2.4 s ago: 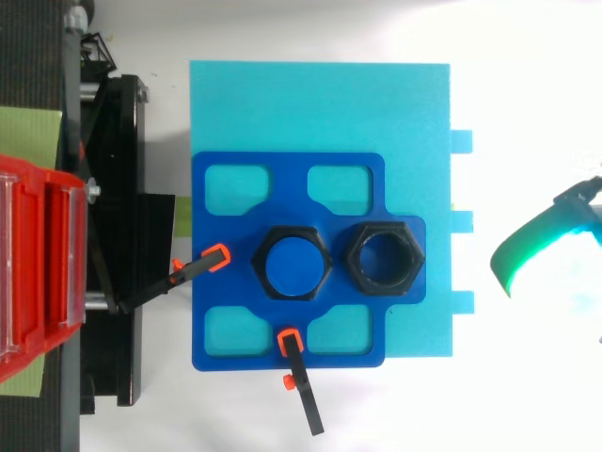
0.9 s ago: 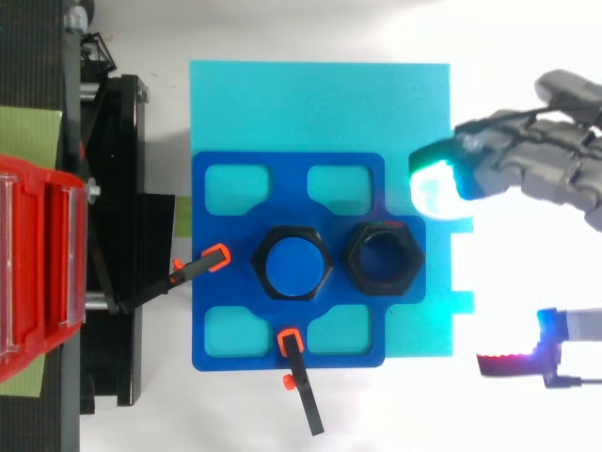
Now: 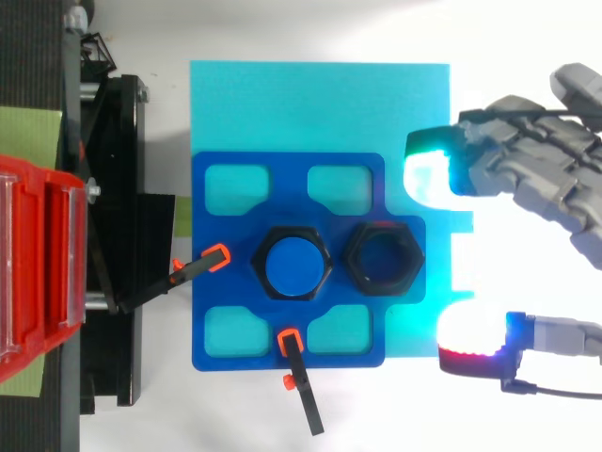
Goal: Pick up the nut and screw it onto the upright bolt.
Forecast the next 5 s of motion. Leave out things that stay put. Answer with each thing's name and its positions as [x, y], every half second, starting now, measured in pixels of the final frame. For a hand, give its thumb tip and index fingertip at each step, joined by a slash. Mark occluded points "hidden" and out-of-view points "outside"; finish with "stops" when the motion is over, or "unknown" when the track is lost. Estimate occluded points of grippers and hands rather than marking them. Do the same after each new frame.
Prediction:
gray five-fingered robot hand: [449, 327]/[414, 182] [443, 313]/[420, 176] [426, 306]/[408, 174] [405, 319]/[389, 189] [396, 316]/[382, 189] [395, 315]/[382, 192] [396, 309]/[388, 196] [393, 309]/[386, 199] [387, 314]/[373, 200] [380, 320]/[360, 200] [372, 334]/[342, 215]

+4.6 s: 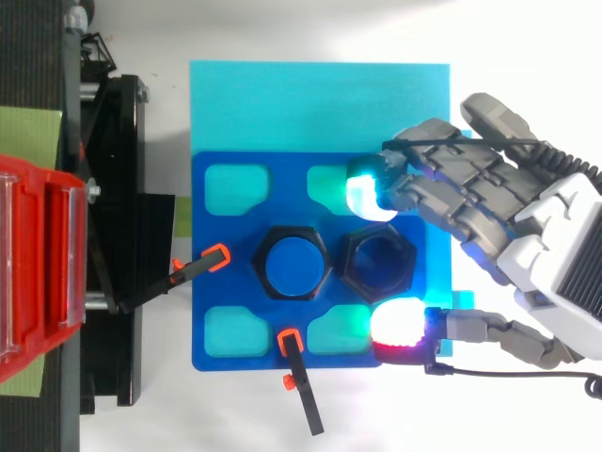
black hex nut: [377, 264] [377, 264] [377, 262] [379, 261] [382, 270] [398, 251] [416, 236] [356, 258] [331, 251] [319, 252] [303, 270]
gray five-fingered robot hand: [379, 321]/[357, 201] [370, 337]/[338, 218] [373, 324]/[343, 207] [377, 317]/[356, 207] [379, 328]/[369, 217] [394, 311]/[385, 198] [415, 305]/[399, 178] [370, 345]/[327, 183] [342, 329]/[303, 182] [331, 325]/[291, 188] [315, 342]/[273, 207]

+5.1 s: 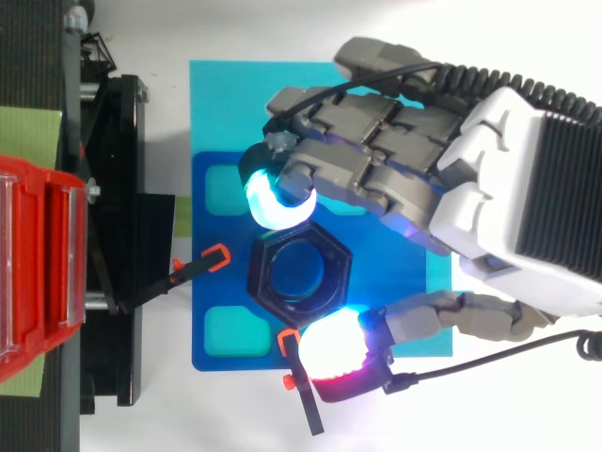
black hex nut: [300, 274] [298, 275] [296, 282] [295, 282] [296, 286] [296, 286] [298, 282] [300, 277] [302, 268] [304, 264] [305, 263]
gray five-fingered robot hand: [312, 346]/[270, 211] [311, 345]/[268, 214] [310, 350]/[266, 221] [309, 349]/[264, 221] [309, 352]/[263, 225] [309, 353]/[263, 227] [311, 350]/[264, 223] [312, 344]/[266, 217] [314, 334]/[268, 208] [317, 331]/[271, 205] [319, 331]/[275, 205]

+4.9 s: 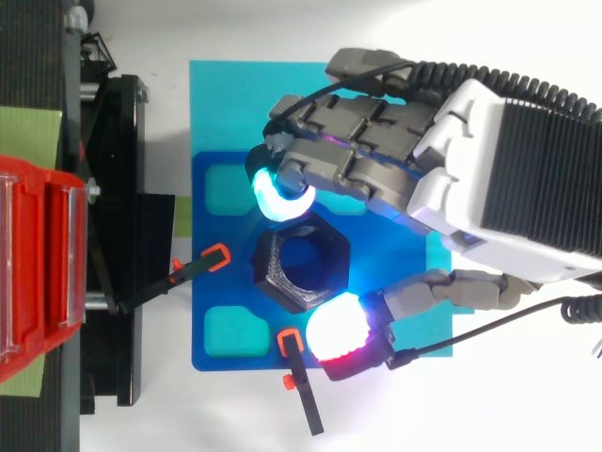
gray five-fingered robot hand: [319, 330]/[276, 203] [318, 335]/[272, 210] [317, 338]/[268, 215] [319, 334]/[265, 212] [320, 329]/[262, 208] [319, 329]/[261, 206] [320, 329]/[262, 207] [321, 330]/[265, 208] [323, 328]/[270, 205] [324, 328]/[270, 205] [327, 324]/[275, 201]

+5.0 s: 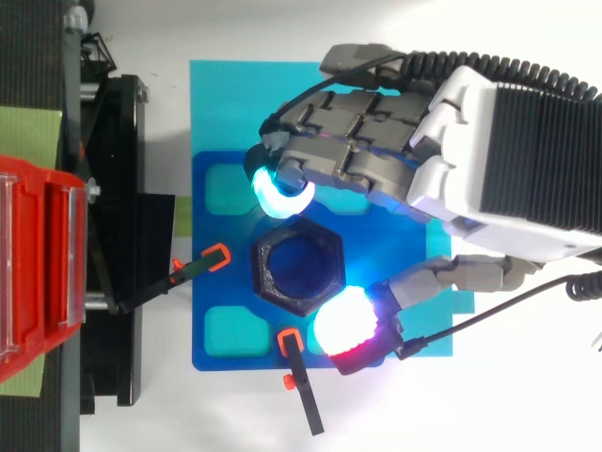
gray five-fingered robot hand: [327, 324]/[275, 201] [326, 321]/[274, 199] [322, 324]/[255, 194] [318, 328]/[237, 189] [314, 333]/[221, 186] [306, 346]/[215, 195] [299, 359]/[209, 205] [293, 377]/[207, 223] [288, 402]/[210, 255] [292, 392]/[219, 254] [302, 358]/[232, 231]

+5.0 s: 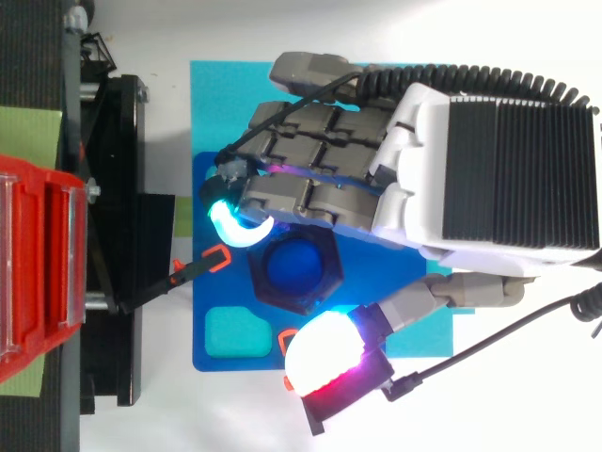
gray five-fingered robot hand: [302, 358]/[232, 231] [313, 349]/[266, 220] [351, 329]/[323, 211] [397, 307]/[387, 202] [379, 323]/[331, 214] [362, 339]/[276, 225] [349, 349]/[238, 233] [352, 334]/[268, 227] [356, 319]/[297, 220] [361, 311]/[335, 221] [394, 302]/[331, 178]

